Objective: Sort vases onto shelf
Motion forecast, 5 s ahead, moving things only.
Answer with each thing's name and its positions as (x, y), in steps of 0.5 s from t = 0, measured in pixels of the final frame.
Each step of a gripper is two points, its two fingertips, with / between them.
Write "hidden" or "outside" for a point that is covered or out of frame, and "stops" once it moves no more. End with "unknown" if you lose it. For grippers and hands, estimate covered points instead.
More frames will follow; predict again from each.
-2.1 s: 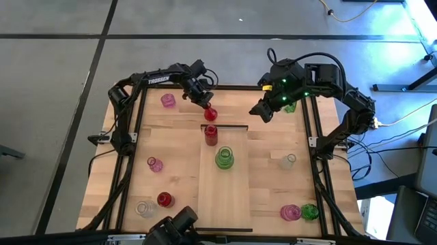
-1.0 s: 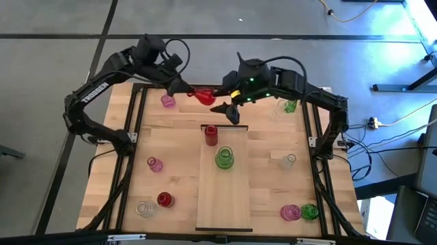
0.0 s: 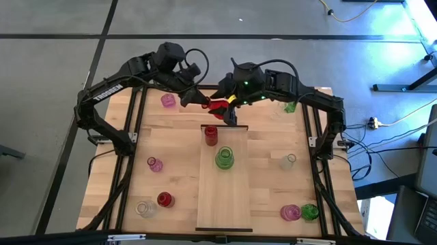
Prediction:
red bulb-shaped glass vase: (216, 107) (216, 107) (216, 107) (219, 103) (232, 98) (235, 109) (234, 123) (231, 131) (226, 135) stops
robot's left gripper: (209, 103)/(209, 103) (209, 103)/(209, 104) (210, 102)/(211, 102) (209, 87)/(209, 88) (198, 66)/(198, 67) (186, 57)/(186, 58) (185, 64)/(185, 65) stops
robot's right gripper: (209, 112)/(210, 99) (207, 110)/(207, 104) (207, 108)/(208, 103) (210, 98)/(211, 93) (227, 93)/(228, 89) (229, 103)/(231, 99) (235, 116)/(236, 113) (228, 128)/(229, 124) (221, 132)/(223, 128) (221, 134)/(223, 128) (220, 137)/(222, 131)

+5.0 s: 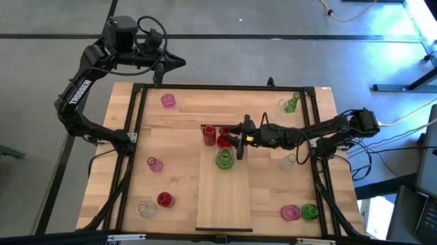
robot's left gripper: (185, 62)/(185, 63) (187, 65)/(187, 66) (187, 65)/(187, 67) (187, 66)/(187, 67) (188, 67)/(188, 68) (188, 67)/(188, 68) (181, 87)/(182, 88) (170, 96)/(171, 97) (168, 91)/(170, 92) (163, 91)/(167, 94) (163, 97)/(167, 99)
robot's right gripper: (220, 137)/(222, 131) (220, 138)/(223, 128) (224, 137)/(226, 128) (224, 137)/(227, 128) (224, 136)/(226, 127) (226, 123)/(228, 117) (272, 88)/(275, 77) (286, 69)/(292, 60) stops

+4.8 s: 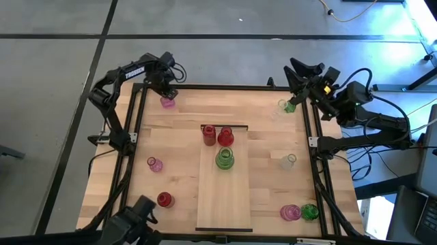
pink oval glass vase: (167, 101) (165, 105) (163, 117) (169, 135) (187, 164) (205, 177) (210, 182) (212, 181) (212, 176) (210, 172) (208, 170)
robot's left gripper: (162, 96)/(167, 99) (161, 101)/(162, 102) (159, 102)/(160, 102) (158, 132)/(158, 133) (183, 160)/(183, 161) (200, 166)/(200, 167) (204, 174)/(204, 176) (205, 171)/(206, 177) (208, 169)/(209, 175) (207, 168)/(209, 174) (211, 157)/(211, 158)
robot's right gripper: (285, 66)/(291, 59) (285, 67)/(290, 60) (279, 70)/(286, 63) (276, 67)/(283, 63) (274, 75)/(281, 69) (283, 81)/(289, 75) (287, 86)/(293, 79) (286, 88)/(291, 81) stops

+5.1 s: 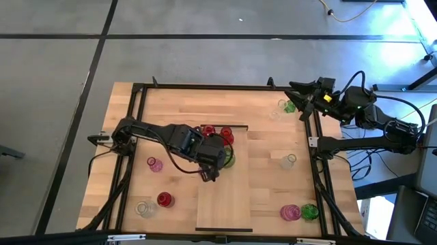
pink oval glass vase: (208, 170) (207, 170) (207, 170) (207, 170) (207, 170) (207, 170) (207, 170) (208, 177) stops
robot's left gripper: (210, 156)/(210, 156) (194, 151)/(194, 151) (195, 155)/(195, 155) (201, 156)/(201, 156) (205, 156)/(205, 156) (205, 158)/(205, 158) (207, 164)/(207, 164) (209, 171)/(209, 171) (209, 173)/(209, 173) (206, 159)/(206, 159) (180, 143)/(180, 143)
robot's right gripper: (285, 91)/(289, 83) (284, 93)/(288, 85) (284, 93)/(288, 86) (284, 93)/(288, 86) (284, 93)/(288, 86) (284, 93)/(288, 86) (284, 93)/(288, 86) (284, 93)/(288, 86) (284, 93)/(288, 86) (283, 96)/(286, 88) (277, 97)/(279, 90)

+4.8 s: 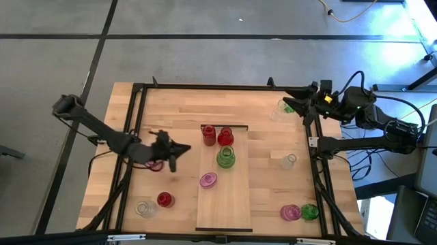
pink bulb-shaped glass vase: (155, 164) (155, 164) (155, 164) (155, 164) (157, 161) (159, 156) (170, 140) (188, 134) (206, 127) (214, 126) (216, 128)
robot's left gripper: (191, 147)/(191, 147) (163, 135)/(163, 135) (143, 145)/(143, 145) (145, 153)/(148, 157) (151, 159)/(154, 162) (149, 160)/(150, 160) (165, 135)/(165, 135) (187, 130)/(187, 131) (201, 122)/(201, 123) (211, 130)/(211, 131) (211, 127)/(211, 128)
robot's right gripper: (281, 98)/(284, 91) (268, 91)/(271, 84) (250, 95)/(252, 89) (252, 92)/(252, 85) (252, 94)/(251, 86) (249, 99)/(247, 91) (222, 111)/(218, 95) (201, 124)/(198, 110) (202, 132)/(200, 119) (207, 140)/(205, 128) (206, 135)/(206, 124)

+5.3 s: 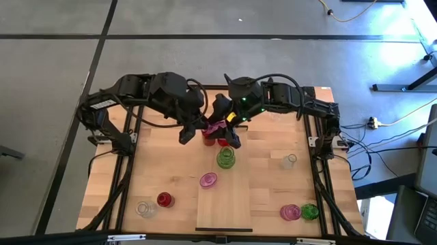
pink bulb-shaped glass vase: (216, 128) (217, 130) (217, 127) (217, 125) (216, 126) (217, 127) (223, 119) (257, 98) (267, 102) (266, 127) (265, 157)
robot's left gripper: (212, 128)/(212, 129) (213, 129)/(213, 131) (209, 118)/(209, 120) (211, 110)/(212, 112) (204, 103)/(203, 107) (193, 89)/(192, 93) (158, 66)/(158, 70) (171, 84)/(172, 87) (164, 96)/(164, 99) (163, 100)/(162, 102) (164, 97)/(164, 99)
robot's right gripper: (203, 135)/(202, 125) (202, 134)/(202, 128) (204, 127)/(203, 120) (206, 122)/(206, 115) (201, 128)/(201, 124) (201, 134)/(200, 130) (209, 119)/(209, 114) (248, 85)/(249, 81) (257, 93)/(258, 89) (263, 112)/(262, 109) (265, 152)/(262, 148)

